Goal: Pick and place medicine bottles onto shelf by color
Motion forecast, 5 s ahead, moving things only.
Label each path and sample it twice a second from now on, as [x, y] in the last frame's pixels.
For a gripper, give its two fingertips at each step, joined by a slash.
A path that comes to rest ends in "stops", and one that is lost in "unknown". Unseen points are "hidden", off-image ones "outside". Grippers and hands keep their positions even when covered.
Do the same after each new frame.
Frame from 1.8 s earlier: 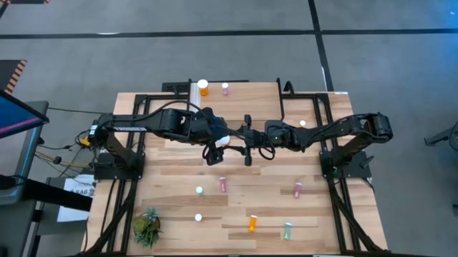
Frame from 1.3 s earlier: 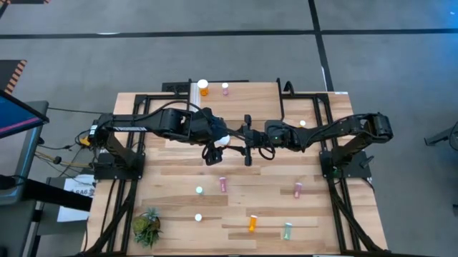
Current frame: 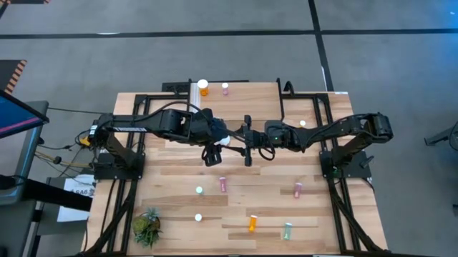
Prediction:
large orange pill bottle: [224, 141] [220, 134] [215, 122] [206, 103] [205, 101] [206, 103] [205, 104] [203, 105] [203, 105] stops
robot's left gripper: [221, 133]/[224, 144] [220, 131]/[222, 142] [210, 108]/[214, 117] [200, 93]/[205, 100] [201, 97]/[206, 105] [203, 97]/[208, 105] [202, 100]/[207, 108] [197, 99]/[202, 107] [198, 99]/[203, 106] [201, 99]/[206, 105] [198, 97]/[204, 105]
robot's right gripper: [224, 148]/[225, 136] [226, 148]/[226, 134] [237, 142]/[238, 128] [250, 146]/[250, 134] [255, 149]/[254, 138] [258, 154]/[257, 142] [258, 155]/[257, 143] [256, 149]/[255, 137] stops

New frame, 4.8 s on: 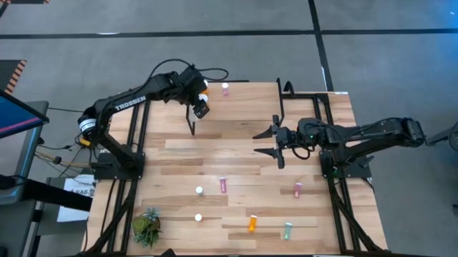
robot's left gripper: [198, 97]/[204, 104] [197, 97]/[203, 105] [186, 96]/[193, 105] [207, 151]/[208, 160] [213, 164]/[214, 172] [213, 164]/[214, 171] [214, 165]/[214, 172] stops
robot's right gripper: [254, 150]/[253, 138] [254, 150]/[253, 138] [254, 151]/[253, 139] [254, 151]/[253, 139] [259, 161]/[256, 149] [262, 173]/[259, 161] [260, 169]/[258, 157] [255, 170]/[254, 158] [253, 170]/[251, 159] [257, 170]/[255, 159] [265, 177]/[265, 166]

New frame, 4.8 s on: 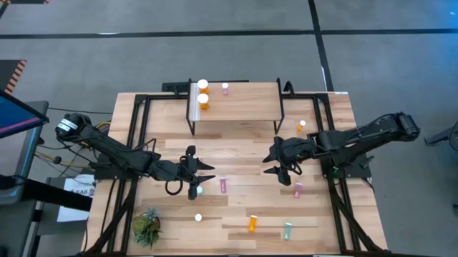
robot's left gripper: [215, 169]/[216, 176] [215, 167]/[216, 173] [217, 164]/[218, 170] [217, 164]/[218, 170] [219, 167]/[220, 173] [225, 165]/[227, 175] stops
robot's right gripper: [263, 173]/[263, 162] [270, 181]/[270, 171] [286, 185]/[288, 175] [289, 185]/[293, 175] [296, 186]/[303, 179] [301, 191]/[308, 185] [297, 192]/[305, 188] [297, 195]/[306, 191] stops

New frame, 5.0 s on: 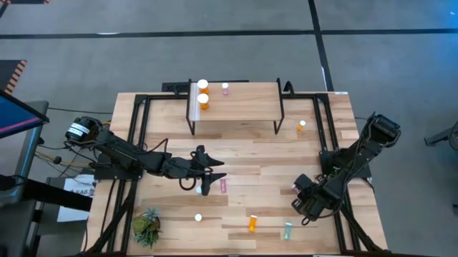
small pink pill bottle: [297, 190] [294, 187] [285, 184] [271, 183] [255, 173] [243, 169] [240, 165] stops
robot's left gripper: [225, 164]/[227, 174] [225, 164]/[227, 174] [225, 168]/[226, 177] [225, 168]/[226, 177] [228, 167]/[229, 177] [231, 160]/[231, 175] [234, 155]/[234, 170] [237, 147]/[236, 162] [238, 149]/[239, 164] [236, 154]/[236, 169] [235, 151]/[237, 165]
robot's right gripper: [300, 195]/[304, 191] [295, 191]/[299, 188] [286, 190]/[290, 186] [272, 190]/[275, 186] [257, 179]/[259, 174] [244, 175]/[245, 169] [242, 170]/[243, 163] stops

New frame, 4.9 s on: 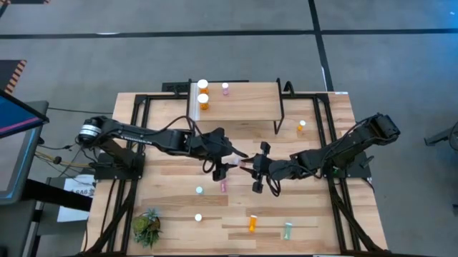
small pink pill bottle: [239, 163] [239, 163] [239, 163] [239, 163] [239, 163] [239, 162] [239, 162] [239, 162] [234, 153] [224, 125] hidden
robot's left gripper: [236, 150]/[237, 164] [236, 153]/[237, 163] [236, 153]/[237, 167] [238, 153]/[238, 166] [236, 154]/[237, 166] [237, 156]/[237, 164] [237, 157]/[237, 163] [237, 158]/[237, 163] [234, 156]/[234, 161] [223, 118]/[225, 123] [223, 101]/[226, 105]
robot's right gripper: [240, 168]/[241, 162] [240, 168]/[241, 162] [240, 168]/[241, 162] [240, 168]/[241, 162] [240, 168]/[241, 162] [240, 168]/[241, 162] [240, 168]/[241, 162] [240, 168]/[241, 162] [241, 171]/[245, 158] [245, 168]/[248, 155] [244, 166]/[248, 154]

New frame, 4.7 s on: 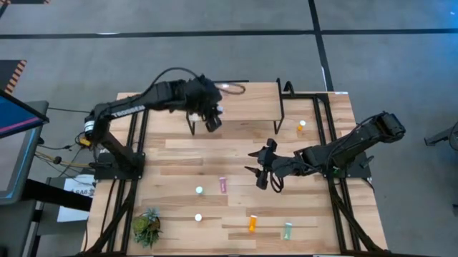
robot's left gripper: [219, 106]/[222, 111] [225, 98]/[228, 103] [225, 97]/[227, 101] [222, 98]/[225, 102] [221, 99]/[223, 103] [222, 98]/[224, 102] [222, 98]/[224, 102] [222, 98]/[224, 103] [220, 99]/[222, 103] [216, 102]/[218, 106] [217, 102]/[218, 106]
robot's right gripper: [245, 168]/[248, 155] [244, 166]/[248, 154] [244, 167]/[248, 154] [244, 167]/[248, 154] [244, 166]/[248, 154] [244, 166]/[248, 154] [244, 166]/[248, 154] [244, 166]/[248, 154] [244, 166]/[248, 154] [241, 154]/[246, 142] [238, 126]/[245, 115]

